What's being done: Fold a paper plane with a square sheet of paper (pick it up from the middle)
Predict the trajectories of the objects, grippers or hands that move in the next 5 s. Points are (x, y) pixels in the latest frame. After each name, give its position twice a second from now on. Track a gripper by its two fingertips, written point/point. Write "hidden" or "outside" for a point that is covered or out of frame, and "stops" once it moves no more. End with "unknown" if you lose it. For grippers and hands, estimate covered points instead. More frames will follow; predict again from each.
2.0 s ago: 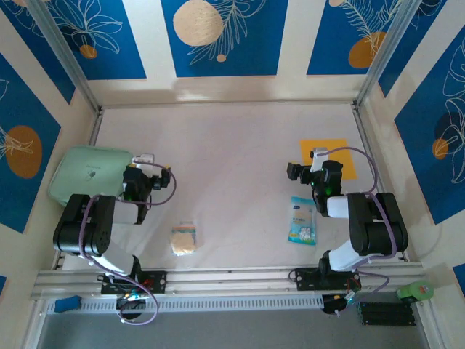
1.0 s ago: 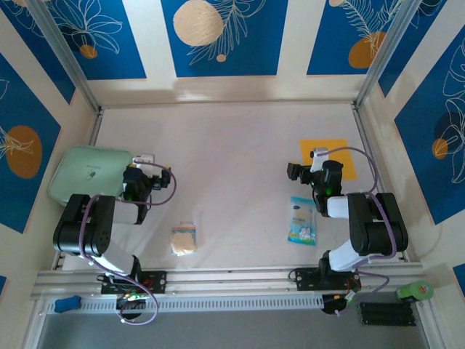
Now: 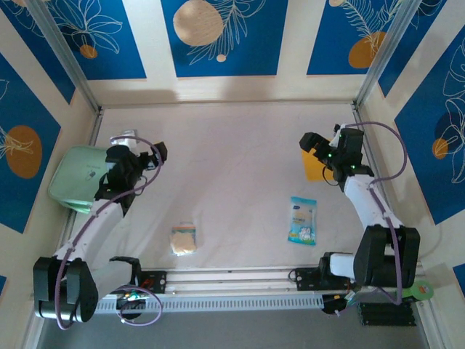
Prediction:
orange square paper sheet: (328, 159) (328, 159) (324, 161) (295, 174) (276, 184) (276, 184) (268, 186) (247, 190) (239, 192) stops
robot's left gripper: (135, 149)/(160, 144) (155, 160)/(175, 152) (165, 160)/(184, 151) (172, 163)/(190, 155) (178, 164)/(197, 156) (183, 166)/(202, 157) (187, 165)/(205, 157) (190, 170)/(209, 161) (205, 175)/(225, 169) (225, 178)/(246, 180) (229, 185)/(249, 191)
robot's right gripper: (306, 140)/(326, 152) (306, 146)/(323, 162) (297, 157)/(314, 172) (259, 174)/(276, 190) (261, 155)/(278, 172) (279, 166)/(298, 180) (272, 173)/(291, 187) (249, 177)/(266, 193) (251, 167)/(268, 183) (277, 165)/(294, 182) (280, 164)/(298, 180)

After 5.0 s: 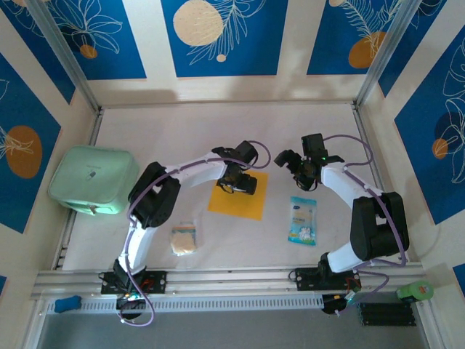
robot's left gripper: (229, 185)/(249, 191) (230, 188)/(247, 194) (230, 188)/(246, 193) (230, 187)/(247, 192) (229, 188)/(247, 193) (231, 188)/(245, 192) (239, 183)/(245, 183) (239, 180)/(243, 178) (230, 185)/(235, 184) (224, 189)/(233, 187) (215, 196)/(233, 193)
robot's right gripper: (280, 164)/(298, 180) (282, 163)/(300, 180) (283, 163)/(301, 180) (284, 164)/(301, 181) (284, 165)/(301, 182) (284, 165)/(301, 182) (283, 165)/(299, 182) (271, 165)/(283, 177) (254, 185)/(258, 188) (248, 194)/(249, 195) (246, 194)/(248, 195)

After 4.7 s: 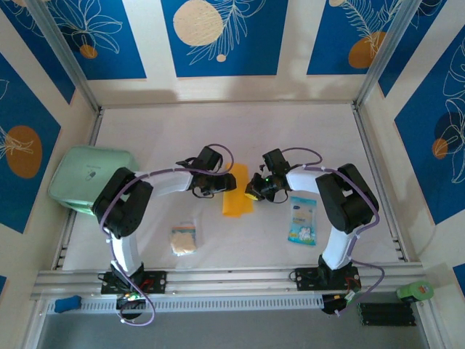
robot's left gripper: (218, 190)/(232, 187) (218, 196)/(236, 194) (219, 196)/(230, 195) (218, 196)/(227, 197) (218, 196)/(228, 198) (218, 196)/(228, 198) (218, 196)/(228, 198) (218, 197)/(228, 199) (217, 197)/(228, 199) (217, 198)/(228, 199) (210, 192)/(226, 194)
robot's right gripper: (247, 194)/(248, 195) (244, 193)/(246, 194) (253, 185)/(256, 187) (255, 185)/(259, 188) (255, 190)/(257, 192) (254, 189)/(257, 191) (252, 190)/(254, 192) (243, 190)/(244, 191) (239, 191)/(240, 192) stops

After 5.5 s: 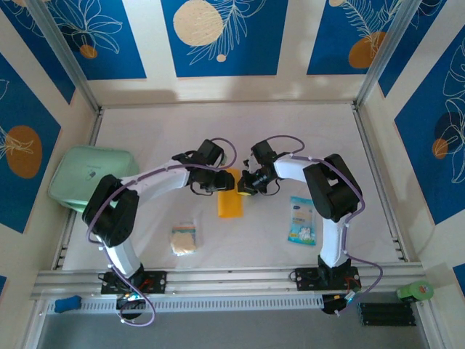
robot's left gripper: (222, 188)/(231, 187) (227, 195)/(233, 194) (223, 197)/(229, 196) (220, 198)/(225, 196) (211, 196)/(216, 195) (221, 201)/(226, 200) (211, 209)/(215, 208) (221, 209)/(225, 208) (216, 215)/(220, 214) (220, 213)/(224, 211) (213, 220)/(217, 220)

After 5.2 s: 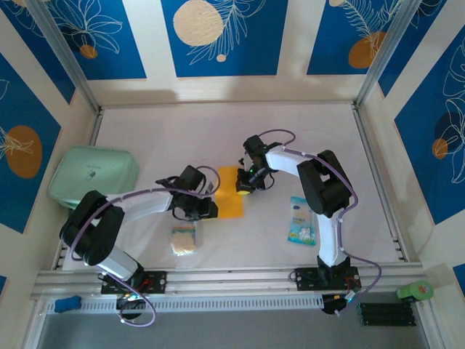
robot's left gripper: (212, 217)/(216, 216) (221, 194)/(225, 193) (212, 191)/(215, 190) (219, 181)/(222, 179) (220, 184)/(224, 182) (207, 179)/(211, 177) (218, 175)/(221, 174) (215, 179)/(218, 177) (202, 174)/(205, 172) (214, 172)/(218, 170) (212, 177)/(215, 175)

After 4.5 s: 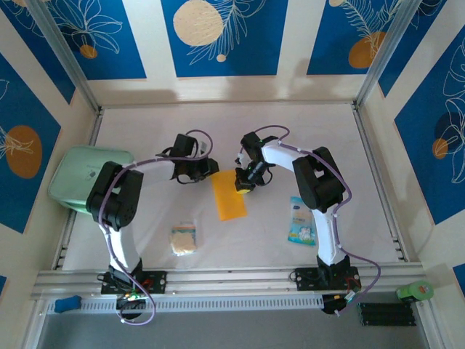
robot's left gripper: (214, 172)/(218, 170) (212, 177)/(215, 175) (202, 165)/(206, 163) (217, 180)/(221, 178) (216, 181)/(218, 179) (216, 180)/(218, 178) (216, 180)/(218, 178) (216, 180)/(218, 178) (216, 180)/(218, 178) (217, 174)/(222, 172) (213, 179)/(219, 175)
robot's right gripper: (241, 194)/(241, 194) (241, 194)/(241, 194) (241, 193)/(241, 193) (240, 193)/(240, 193) (230, 179)/(232, 179) (219, 198)/(219, 198) (220, 201)/(220, 201) (221, 206)/(221, 206) (227, 218)/(227, 218) (237, 193)/(238, 193) (233, 200)/(234, 200)

